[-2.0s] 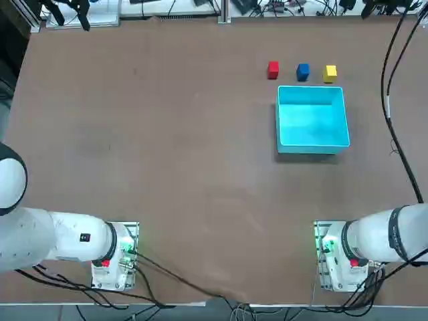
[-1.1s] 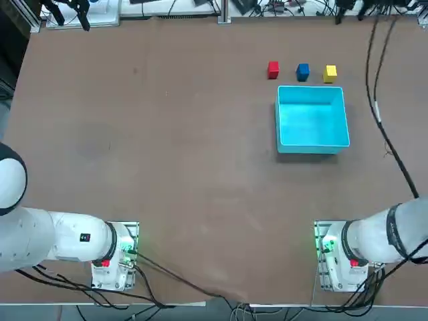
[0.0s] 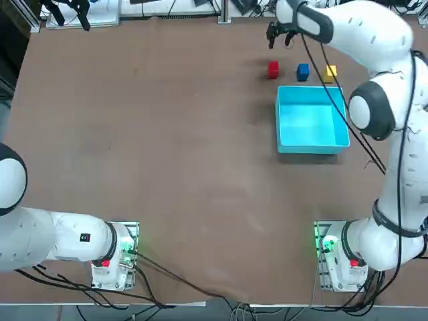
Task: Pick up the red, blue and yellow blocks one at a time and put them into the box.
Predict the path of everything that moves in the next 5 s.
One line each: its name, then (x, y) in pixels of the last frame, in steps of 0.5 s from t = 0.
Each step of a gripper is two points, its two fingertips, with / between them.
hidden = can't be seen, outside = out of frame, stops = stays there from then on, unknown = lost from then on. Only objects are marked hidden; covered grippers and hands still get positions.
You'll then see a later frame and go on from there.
red block: (273, 70) (273, 70) (273, 70) (273, 70) (275, 68) (289, 62) (299, 78) (302, 110) (295, 125) stops
right gripper: (270, 49)/(287, 46) (266, 62)/(282, 60) (265, 68)/(280, 66) (267, 71)/(280, 68) (269, 69)/(281, 66) (282, 63)/(296, 60) (292, 78)/(307, 75) (295, 111)/(310, 107) (289, 125)/(302, 123) (288, 123)/(304, 121) (291, 106)/(309, 104)

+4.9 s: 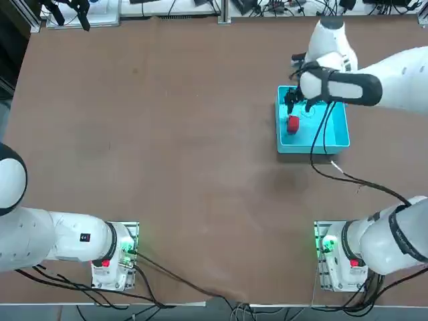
blue block: hidden (303, 72) (303, 72) (303, 72) (303, 72) (303, 72) (303, 72) (312, 65) (318, 75) (312, 112) (310, 127)
right gripper: (289, 114)/(307, 111) (298, 84)/(315, 82) (300, 67)/(317, 64) (298, 67)/(314, 64) (296, 69)/(311, 66) (296, 72)/(310, 69) (296, 73)/(309, 70) (305, 67)/(319, 63) (310, 78)/(326, 74) (305, 113)/(320, 110) (303, 129)/(318, 126)

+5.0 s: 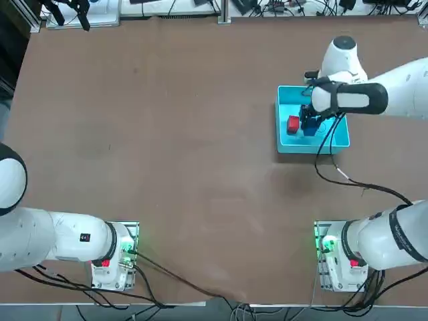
blue block: (310, 127) (304, 136) stops
yellow block: hidden hidden hidden (330, 74) (330, 74) (330, 74) (330, 74) (330, 74) (330, 72) (340, 62) (339, 69)
right gripper: (303, 129)/(318, 126) (301, 128)/(319, 126) (318, 95)/(336, 93) (331, 70)/(348, 68) (330, 68)/(347, 66) (328, 68)/(344, 66) (325, 71)/(340, 68) (323, 73)/(337, 70) (323, 72)/(338, 68) (331, 63)/(347, 58) (329, 70)/(346, 64)

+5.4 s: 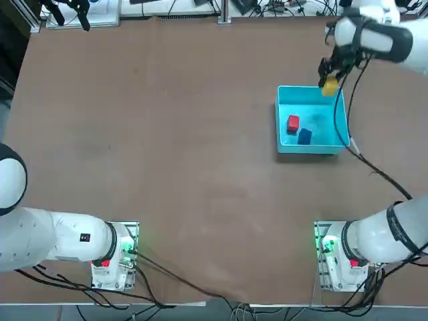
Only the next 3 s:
yellow block: (330, 86) (326, 110) (328, 120) (329, 124) (325, 129) stops
right gripper: (321, 87)/(337, 82) (318, 111)/(333, 106) (320, 121)/(335, 116) (324, 116)/(339, 111) (324, 104)/(342, 100) (346, 59)/(368, 54) (361, 32)/(386, 27)

